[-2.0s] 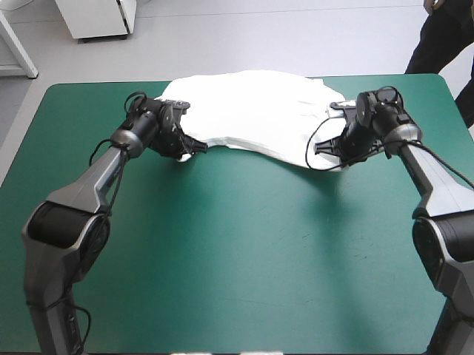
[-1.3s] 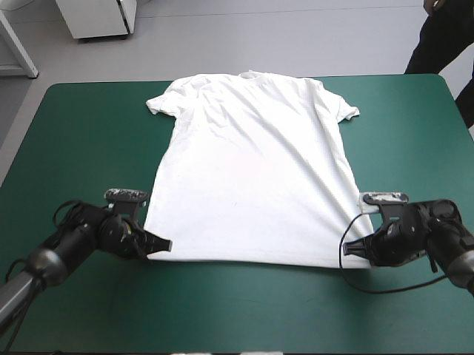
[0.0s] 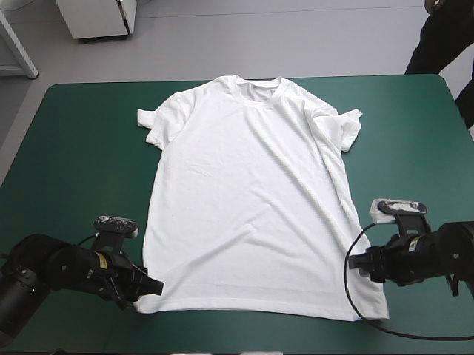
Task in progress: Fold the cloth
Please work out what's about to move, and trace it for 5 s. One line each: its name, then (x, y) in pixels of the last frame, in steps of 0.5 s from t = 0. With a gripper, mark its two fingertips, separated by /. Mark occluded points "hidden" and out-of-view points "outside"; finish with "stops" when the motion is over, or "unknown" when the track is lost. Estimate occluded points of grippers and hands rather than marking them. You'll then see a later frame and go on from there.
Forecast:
white t-shirt: (253, 203) (253, 203) (253, 203) (253, 203) (253, 203) (253, 203) (253, 203) (253, 203) (253, 203) (255, 196) (254, 155)
left gripper: (131, 300)/(144, 271) (124, 240)/(136, 212) (147, 177)/(154, 156) (161, 167)/(161, 145) (166, 172)/(164, 156) (166, 172)/(165, 169) (166, 172)/(165, 169) (166, 172)/(165, 169) (166, 172)/(165, 169) (160, 146)/(159, 143) (138, 96)/(140, 92)
right gripper: (376, 280)/(368, 254) (386, 215)/(382, 185) (368, 183)/(365, 157) (370, 182)/(366, 156) (374, 181)/(370, 155) (369, 173)/(370, 150) (346, 161)/(356, 145) (331, 166)/(347, 161) (335, 171)/(339, 169) (344, 145)/(346, 142) (366, 96)/(366, 93)

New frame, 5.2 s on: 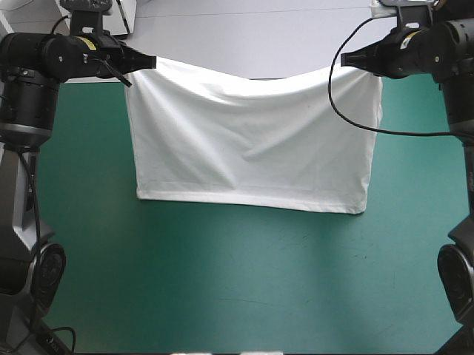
white t-shirt: (254, 136) (256, 111) (258, 111) (261, 116) (261, 136) (260, 164) (262, 202) (262, 213) stops
left gripper: (129, 73)/(131, 70) (121, 51)/(124, 47) (134, 59)/(136, 56) (152, 82)/(154, 78) (156, 132)/(158, 129) (152, 199)/(153, 196) (146, 256)/(148, 253) (147, 266)/(137, 242) (139, 238)/(138, 213) (128, 220)/(135, 194) (128, 220)/(136, 194)
right gripper: (376, 75)/(376, 71) (390, 58)/(390, 54) (381, 66)/(381, 62) (364, 88)/(365, 85) (359, 142)/(359, 139) (359, 213)/(360, 211) (366, 270)/(367, 267) (360, 278)/(383, 279) (370, 233)/(397, 236) (386, 203)/(411, 209) (381, 209)/(398, 213)

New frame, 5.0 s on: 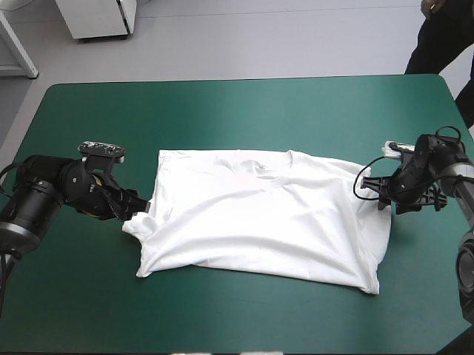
left gripper: (128, 220)/(136, 194) (128, 220)/(136, 194) (128, 220)/(136, 194) (128, 220)/(136, 194) (128, 220)/(136, 194) (128, 220)/(136, 194) (119, 232)/(129, 206) (134, 250)/(139, 225) (152, 267)/(151, 246) (155, 269)/(155, 265) (155, 269)/(155, 266)
right gripper: (381, 209)/(398, 213) (381, 214)/(395, 218) (356, 206)/(365, 209) (329, 199)/(334, 199) (318, 210)/(326, 210) (317, 199)/(337, 200) (361, 212)/(361, 188) (374, 229)/(371, 198) (379, 244)/(376, 212) (380, 248)/(378, 218) (368, 269)/(372, 246)

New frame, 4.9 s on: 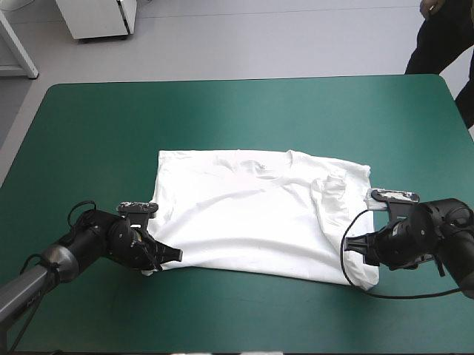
white t-shirt: (257, 214) (257, 214) (257, 214) (256, 212) (258, 193) (259, 178) (259, 171) stops
left gripper: (155, 269)/(155, 266) (155, 269)/(155, 266) (155, 269)/(155, 266) (148, 255)/(149, 252) (151, 213)/(153, 210) (158, 175)/(160, 172) (165, 151)/(168, 149) (173, 158)/(176, 156) (173, 153)/(178, 146) (186, 140)/(193, 127) (233, 162)/(241, 154)
right gripper: (370, 264)/(373, 240) (362, 284)/(367, 268) (360, 285)/(363, 279) (358, 267)/(360, 263) (363, 222)/(364, 218) (362, 179)/(362, 176) (354, 151)/(355, 149) (346, 152)/(351, 150) (344, 155)/(357, 152) (354, 143)/(371, 142) (368, 136)/(385, 138)

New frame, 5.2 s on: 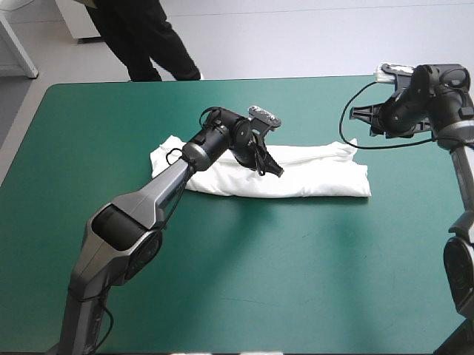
white t-shirt: (260, 171) (260, 171) (260, 171) (260, 171) (260, 171) (257, 171) (252, 168) (245, 159) (237, 156) (227, 159) (214, 164)
left gripper: (250, 169)/(258, 164) (257, 177)/(261, 175) (257, 177)/(261, 175) (257, 177)/(261, 175) (257, 177)/(261, 175) (257, 177)/(261, 175) (257, 177)/(261, 175) (257, 177)/(261, 175) (246, 174)/(250, 172) (173, 212)/(178, 205) (127, 247)/(136, 227)
right gripper: (373, 134)/(390, 137) (372, 132)/(388, 136) (366, 150)/(383, 155) (360, 168)/(377, 174) (354, 185)/(372, 193) (347, 183)/(359, 187) (342, 174)/(345, 175) (328, 138)/(330, 140) (309, 126)/(311, 129) (278, 126)/(280, 129) (212, 137)/(215, 139)

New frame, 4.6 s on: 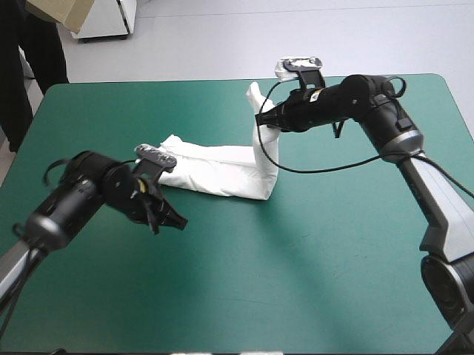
white t-shirt: (224, 160) (211, 166) (209, 167) (207, 168) (207, 168) (207, 168) (207, 168) (212, 169) (229, 171) (306, 179) (378, 185)
left gripper: (158, 223)/(164, 215) (119, 253)/(129, 230) (125, 255)/(134, 233) (132, 257)/(141, 235) (134, 257)/(143, 236) (135, 257)/(144, 236) stops
right gripper: (270, 126)/(273, 129) (199, 139)/(202, 142) (192, 149)/(199, 150) (187, 158)/(199, 158) (204, 166)/(218, 166) (227, 174)/(242, 175) (250, 181)/(266, 183) (256, 182)/(265, 183) (275, 185)/(278, 185) (354, 194)/(357, 193) (430, 200)/(434, 200)

